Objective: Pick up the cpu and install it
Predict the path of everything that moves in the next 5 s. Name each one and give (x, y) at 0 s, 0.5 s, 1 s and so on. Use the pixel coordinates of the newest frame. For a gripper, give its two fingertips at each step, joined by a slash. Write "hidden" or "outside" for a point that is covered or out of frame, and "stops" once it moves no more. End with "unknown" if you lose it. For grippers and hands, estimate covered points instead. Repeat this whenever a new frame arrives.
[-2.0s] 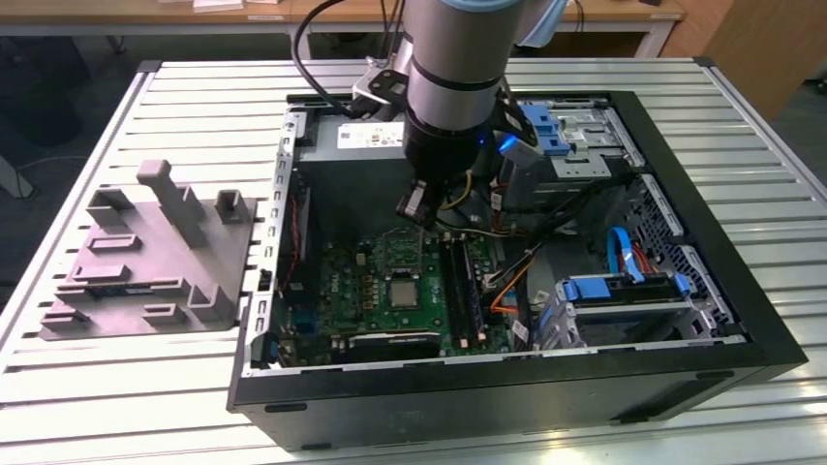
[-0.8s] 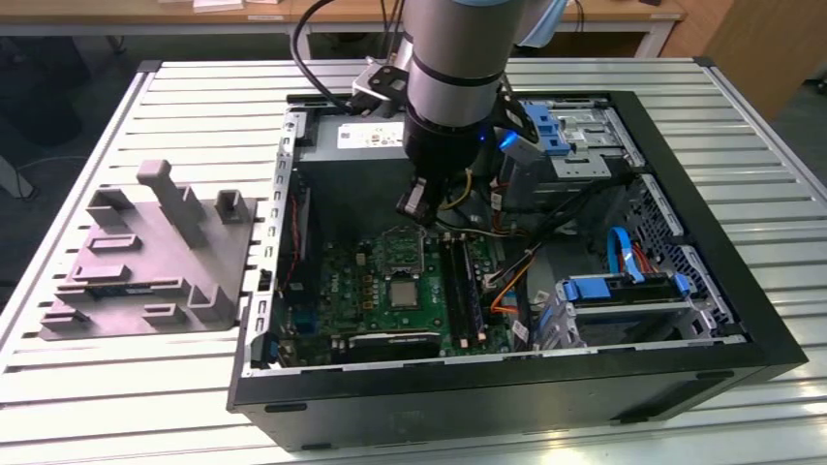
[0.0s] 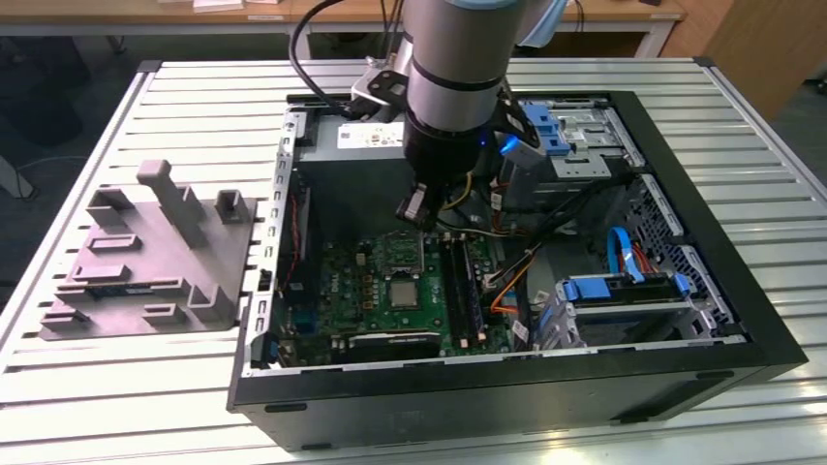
metal CPU socket retention bracket: (401, 252) (401, 255) (401, 258) (402, 260) (402, 266) (402, 275) (403, 284) (403, 293) stops
gripper: (428, 230)/(428, 230) (428, 234)/(428, 234) (429, 237)/(428, 238) (429, 240)/(429, 241) (429, 244)/(429, 244) (430, 247)/(430, 248) (430, 252)/(430, 253) (430, 257)/(430, 258) stops

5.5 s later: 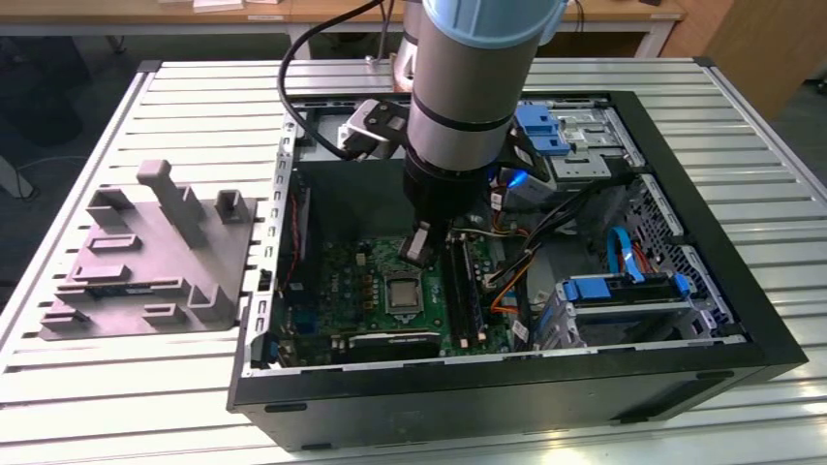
gripper: (431, 262)/(431, 263) (438, 261)/(438, 261) (442, 256)/(442, 257) (442, 253)/(442, 253) (443, 249)/(443, 249) (444, 245)/(444, 245) (444, 242)/(444, 242) (443, 238)/(443, 239) (441, 238)/(440, 238) (437, 238)/(437, 239) (437, 244)/(437, 244)

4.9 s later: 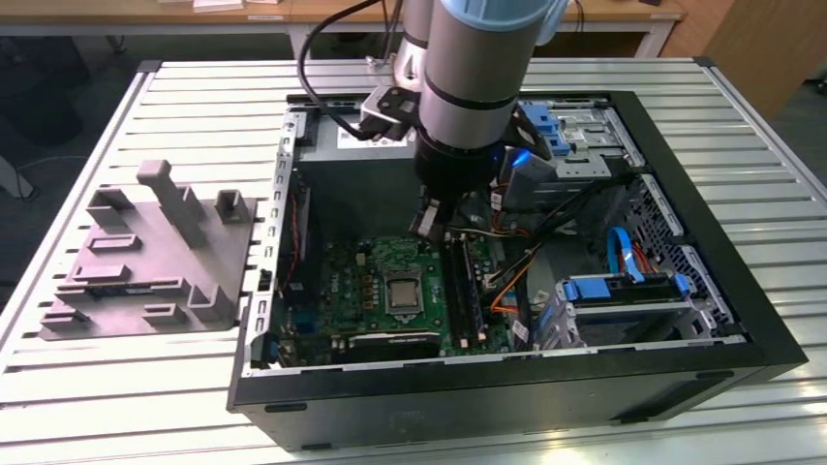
gripper: (437, 243)/(437, 243) (438, 248)/(438, 248) (438, 248)/(438, 248) (437, 249)/(437, 249) (436, 250)/(436, 251) (435, 254)/(435, 254) (435, 257)/(435, 257) (434, 258)/(434, 259) stops

